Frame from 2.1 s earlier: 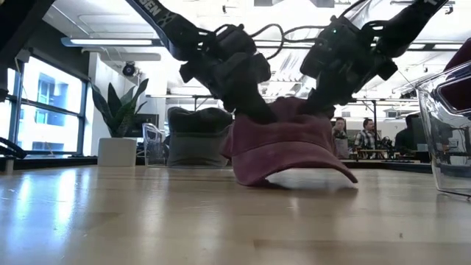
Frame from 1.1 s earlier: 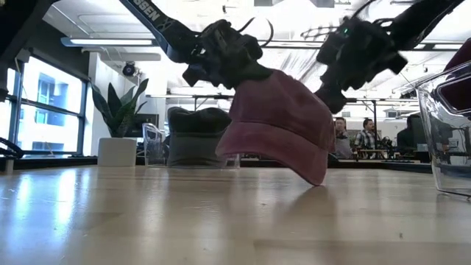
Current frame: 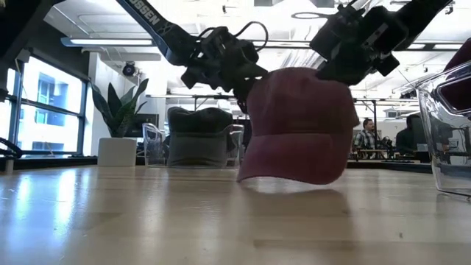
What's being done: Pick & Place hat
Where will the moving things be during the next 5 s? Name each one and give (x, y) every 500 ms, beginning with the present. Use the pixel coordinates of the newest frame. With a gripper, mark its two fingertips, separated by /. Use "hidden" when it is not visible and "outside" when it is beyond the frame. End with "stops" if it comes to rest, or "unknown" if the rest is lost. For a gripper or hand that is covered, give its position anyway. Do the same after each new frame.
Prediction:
maroon baseball cap: (300, 127) (286, 129) (293, 124) (290, 123) (287, 121) (290, 113) (284, 115) (284, 121) (292, 122) (296, 116) (294, 112)
robot's left gripper: (272, 83)/(267, 72) (281, 95)/(269, 75) (265, 83)/(264, 82) (266, 81)/(265, 81) (262, 73)/(261, 73) (243, 70)/(243, 70) (250, 74)/(249, 74) (258, 54)/(254, 50) (274, 68)/(262, 48) (275, 53)/(270, 46) (273, 48)/(266, 40)
robot's right gripper: (318, 77)/(316, 78) (305, 91)/(304, 91) (323, 77)/(322, 79) (314, 77)/(302, 97) (336, 61)/(313, 88) (357, 22)/(331, 52) (324, 29)/(301, 58) (320, 32)/(296, 60) (318, 42)/(295, 70) (334, 21)/(307, 50) (328, 11)/(304, 42)

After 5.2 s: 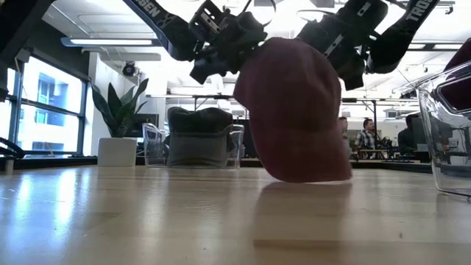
maroon baseball cap: (293, 110) (286, 105) (272, 103) (280, 109) (284, 115) (288, 119) (294, 105) (309, 57) hidden (461, 4) hidden
robot's left gripper: (273, 44)/(265, 36) (259, 30)/(257, 29) (255, 26)/(255, 26) (259, 43)/(259, 43) (255, 49)/(255, 49) (260, 57)/(260, 57) (260, 46)/(259, 46) (259, 25)/(259, 25) (243, 17)/(243, 17) (253, 37)/(253, 37) (254, 42)/(254, 42)
robot's right gripper: (326, 19)/(302, 49) (345, 12)/(320, 42) (335, 21)/(309, 48) (303, 38)/(283, 65) (304, 36)/(283, 65) (289, 56)/(278, 77) (287, 52)/(286, 53) outside outside outside outside

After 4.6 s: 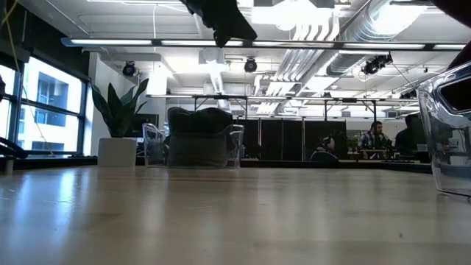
maroon baseball cap: (461, 4) hidden (447, 8) (436, 3) hidden (459, 13) (460, 11) (462, 10) (466, 8) (468, 10) (464, 22)
robot's left gripper: (254, 38)/(254, 38) (254, 43)/(254, 43) (253, 48)/(253, 48) (252, 51)/(252, 51) (242, 74)/(242, 74) (245, 72)/(245, 72) (246, 71)/(246, 71) (249, 69)/(249, 68) (249, 69)/(249, 69) (253, 65)/(253, 65) (253, 64)/(253, 64)

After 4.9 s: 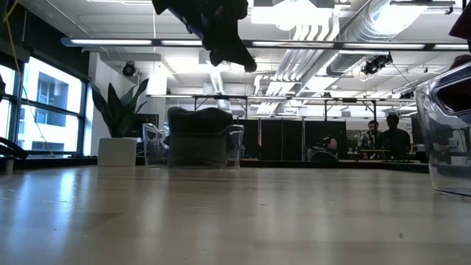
maroon baseball cap: (464, 23) (464, 20) (464, 29) (451, 46) (450, 46) (450, 46) (448, 54) (446, 61) (450, 58) (456, 51) (456, 49)
clear plastic bin: (450, 130) (449, 130) (448, 130) (437, 130) (437, 130) (437, 130) (436, 130) (436, 130) (438, 131) (442, 131) (443, 131)
robot's left gripper: (253, 65)/(253, 65) (253, 64)/(253, 64) (253, 64)/(253, 64) (253, 64)/(253, 64) (254, 64)/(254, 64) (254, 64)/(254, 64) (253, 65)/(253, 65) (245, 64)/(245, 64) (235, 74)/(235, 74) (237, 72)/(237, 72) (225, 45)/(225, 45)
robot's right gripper: outside outside outside outside outside outside/(449, 0) outside (371, 56)/(371, 56) (388, 124)/(388, 124) (390, 111)/(390, 111) (333, 35)/(333, 35)

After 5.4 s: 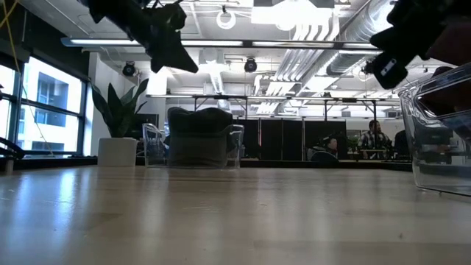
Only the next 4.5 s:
robot's left gripper: (199, 69)/(199, 69) (202, 68)/(202, 68) (199, 65)/(199, 65) (163, 71)/(163, 71) (144, 67)/(144, 67) (128, 72)/(128, 72) (126, 76)/(126, 76) (126, 76)/(126, 76) (123, 71)/(123, 71) (122, 70)/(122, 70)
robot's right gripper: (371, 39)/(371, 40) (393, 55)/(393, 55) (377, 66)/(377, 66) (379, 65)/(378, 66) (379, 65)/(378, 66) (379, 65)/(378, 66) (379, 64)/(378, 65) (379, 64)/(378, 65) (383, 62)/(382, 63) (383, 62)/(382, 63)

